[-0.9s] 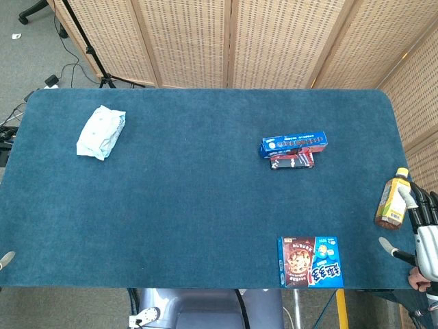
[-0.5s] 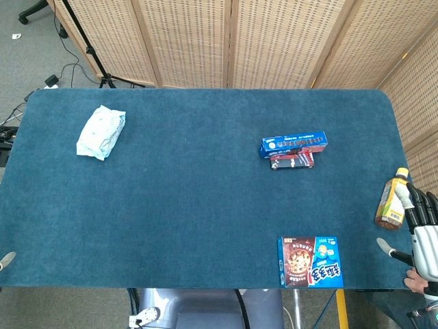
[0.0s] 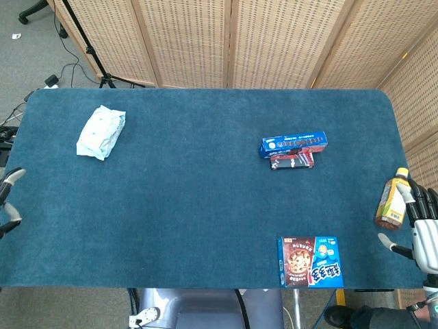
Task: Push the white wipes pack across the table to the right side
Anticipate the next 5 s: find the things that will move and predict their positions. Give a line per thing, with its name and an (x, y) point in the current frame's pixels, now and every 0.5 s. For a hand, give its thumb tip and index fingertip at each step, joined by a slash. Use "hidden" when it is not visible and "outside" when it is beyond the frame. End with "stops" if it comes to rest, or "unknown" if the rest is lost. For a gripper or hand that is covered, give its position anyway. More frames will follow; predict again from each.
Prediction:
white wipes pack: (101, 132) (101, 132) (101, 132) (101, 132) (102, 133) (105, 135) (121, 140) (148, 144) (167, 149) (190, 159) (216, 179)
left robot hand: (6, 204)/(25, 171) (10, 136)/(26, 112) (45, 121)/(55, 104) (67, 123)/(73, 107) (79, 128)/(86, 113) (90, 135)/(97, 121) (106, 138)/(117, 125) (128, 139)/(142, 126) (149, 143)/(164, 131) (172, 152)/(189, 141) (198, 170)/(218, 160)
right robot hand: (379, 234)/(398, 184) (387, 225)/(409, 175) (396, 221)/(420, 172) (400, 219)/(425, 170) (403, 217)/(430, 169) (405, 216)/(432, 168) stops

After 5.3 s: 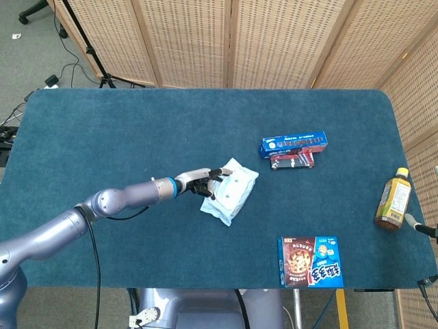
white wipes pack: (230, 191) (230, 191) (230, 191) (230, 191) (230, 191) (230, 191) (230, 191) (236, 191) (272, 195) (293, 201) (307, 203)
left robot hand: (211, 181)/(232, 172) (174, 170)/(184, 139) (103, 169)/(94, 118) (26, 194)/(0, 145) (23, 216)/(0, 167) (22, 215)/(0, 166) (23, 214)/(0, 165) (25, 214)/(1, 164) (29, 215)/(6, 163) (32, 216)/(11, 164) (33, 217)/(13, 165)
right robot hand: (406, 215)/(436, 167) (399, 212)/(425, 163) (378, 203)/(392, 152) (326, 186)/(314, 143) (256, 184)/(231, 165) (213, 190)/(192, 178) (208, 192)/(192, 182) (220, 195)/(210, 188) (255, 201)/(244, 193) (275, 211)/(264, 204) (287, 210)/(275, 201)

